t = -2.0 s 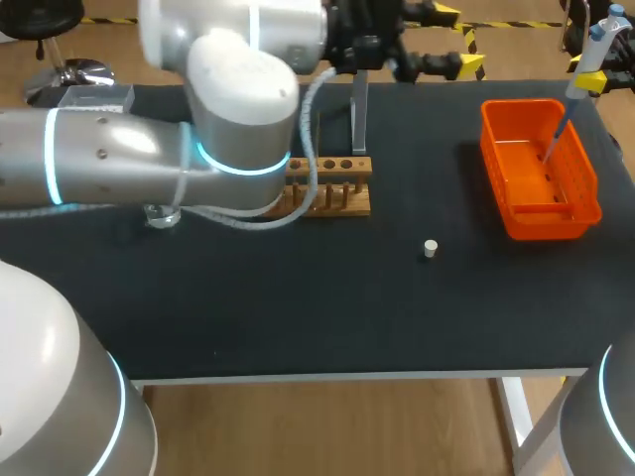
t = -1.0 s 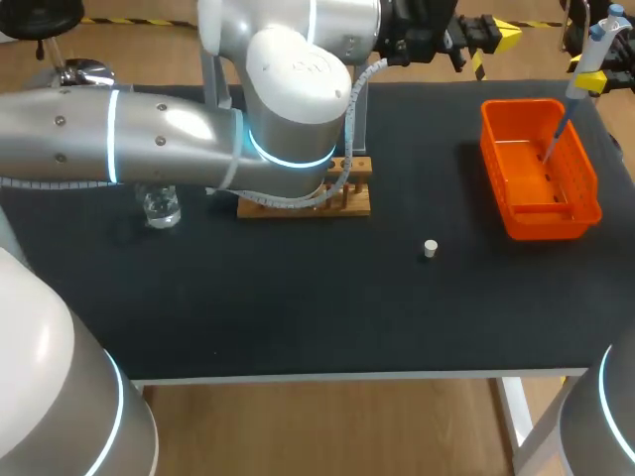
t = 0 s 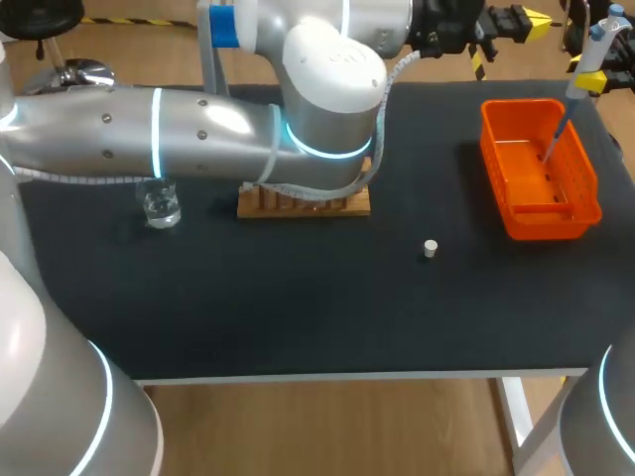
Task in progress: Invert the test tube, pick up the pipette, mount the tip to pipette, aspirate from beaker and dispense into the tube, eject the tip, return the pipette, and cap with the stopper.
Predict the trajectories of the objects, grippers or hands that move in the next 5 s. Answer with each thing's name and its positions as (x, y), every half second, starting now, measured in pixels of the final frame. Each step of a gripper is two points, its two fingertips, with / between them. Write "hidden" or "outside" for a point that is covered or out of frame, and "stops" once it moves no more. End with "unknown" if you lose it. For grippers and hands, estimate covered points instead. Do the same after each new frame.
clear pipette tip: (550, 150) (550, 150) (550, 150) (550, 150) (550, 150) (550, 150) (549, 151) (547, 151) (548, 151) (552, 155) (539, 194)
robot's left gripper: (551, 22)/(551, 22) (580, 11)/(580, 11) (593, 8)/(593, 8) (596, 17)/(596, 17) (599, 15)/(599, 15) (604, 15)/(604, 15) (605, 18)/(605, 18) (607, 17)/(607, 17) (606, 21)/(606, 21) (601, 26)/(601, 26) (598, 31)/(598, 31)

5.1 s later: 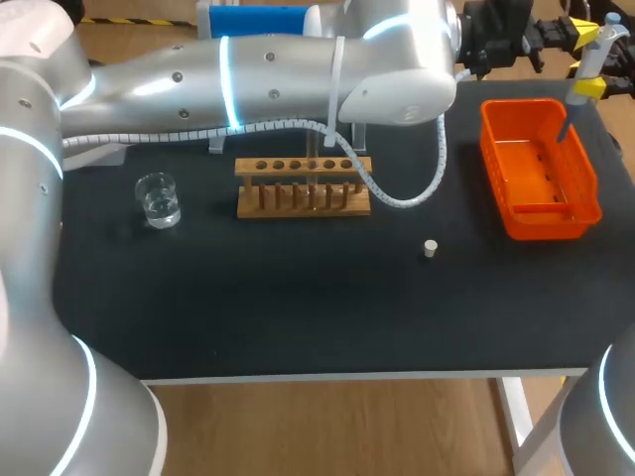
clear pipette tip: (534, 206) (529, 218) stops
robot's left gripper: (598, 31)/(598, 31) (601, 4)/(601, 4) outside outside/(576, 17) (521, 24)/(538, 63) (462, 51)/(483, 91) (412, 78)/(438, 117) (388, 93)/(413, 134) (376, 96)/(397, 138) (369, 97)/(387, 140) (368, 99)/(385, 140)

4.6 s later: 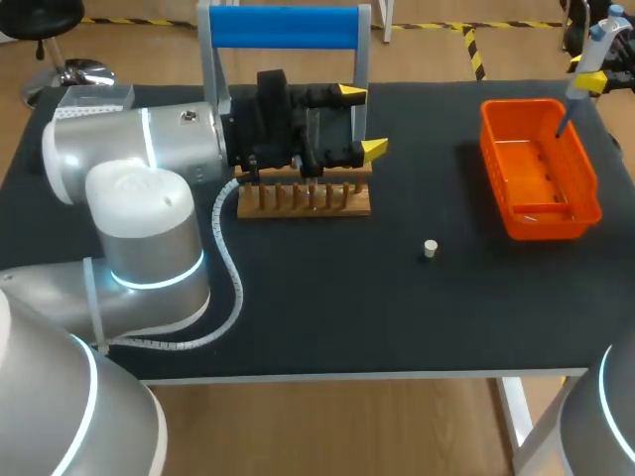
grey and blue pipette: (587, 73) (587, 73) (587, 73) (587, 73) (577, 75) (528, 82) (466, 102) (405, 126) (380, 134) (365, 132) (359, 131)
robot's right gripper: (572, 79)/(566, 69) (572, 79)/(566, 69) (572, 79)/(566, 69) (572, 79)/(566, 69) (572, 79)/(566, 69) (526, 90)/(519, 79) (439, 115)/(433, 103) (384, 138)/(380, 126) (358, 146)/(356, 133) (343, 143)/(340, 131) (338, 140)/(335, 128)

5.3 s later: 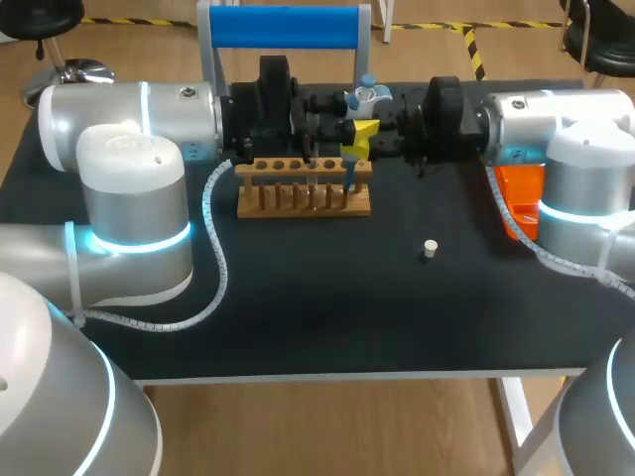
grey and blue pipette: (358, 133) (360, 137) (360, 138) (360, 138) (360, 138) (360, 138) (360, 138) (360, 138) (360, 138) (350, 137) (288, 125)
robot's left gripper: (373, 106)/(379, 123) (376, 109)/(380, 121) (376, 111)/(380, 122) (376, 111)/(380, 122) (376, 111)/(380, 122) (376, 111)/(380, 122) (376, 111)/(380, 122) (376, 111)/(380, 122) (376, 111)/(380, 122) (367, 109)/(372, 121) (297, 94)/(304, 104)
robot's right gripper: (337, 142)/(335, 130) (339, 147)/(336, 128) (388, 147)/(379, 104) (406, 108)/(406, 71) (373, 66)/(382, 33) (342, 53)/(355, 22) (326, 52)/(340, 21) (320, 50)/(333, 19) stops

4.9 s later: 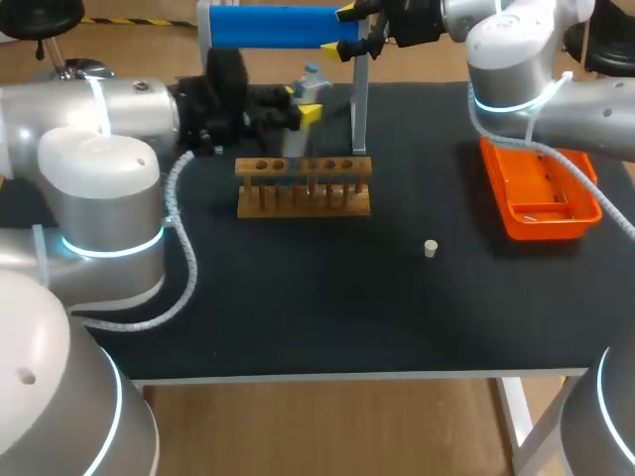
grey and blue pipette: (300, 127) (241, 117) (217, 104) (218, 99) (213, 90) (210, 80) (210, 69) (209, 59) hidden hidden hidden
robot's left gripper: (314, 97)/(321, 107) (254, 86)/(262, 94) (227, 69)/(237, 76) (229, 69)/(239, 75) (221, 63)/(231, 69) (217, 48)/(228, 53) (215, 38)/(227, 42) (213, 20)/(225, 23) (213, 16)/(225, 18) (219, 18)/(231, 21) (220, 20)/(232, 22)

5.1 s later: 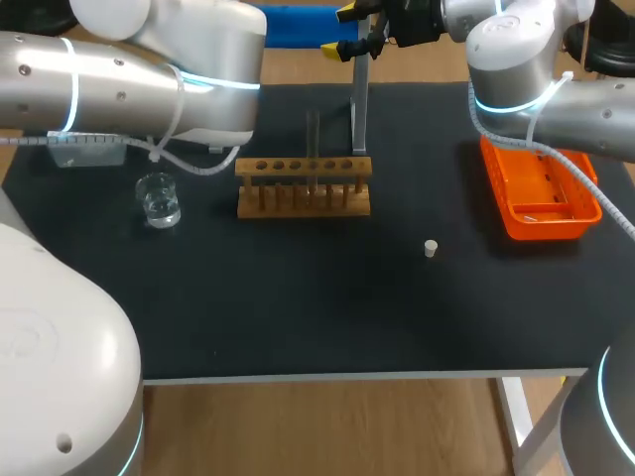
robot's left gripper: (220, 20)/(232, 22) (219, 15)/(231, 18) (223, 20)/(236, 23) (217, 23)/(245, 29) (209, 22)/(255, 29) (212, 18)/(258, 29) (229, 15)/(268, 37) (251, 35)/(277, 64) (272, 57)/(289, 89) (277, 73)/(290, 104) (294, 88)/(304, 120)

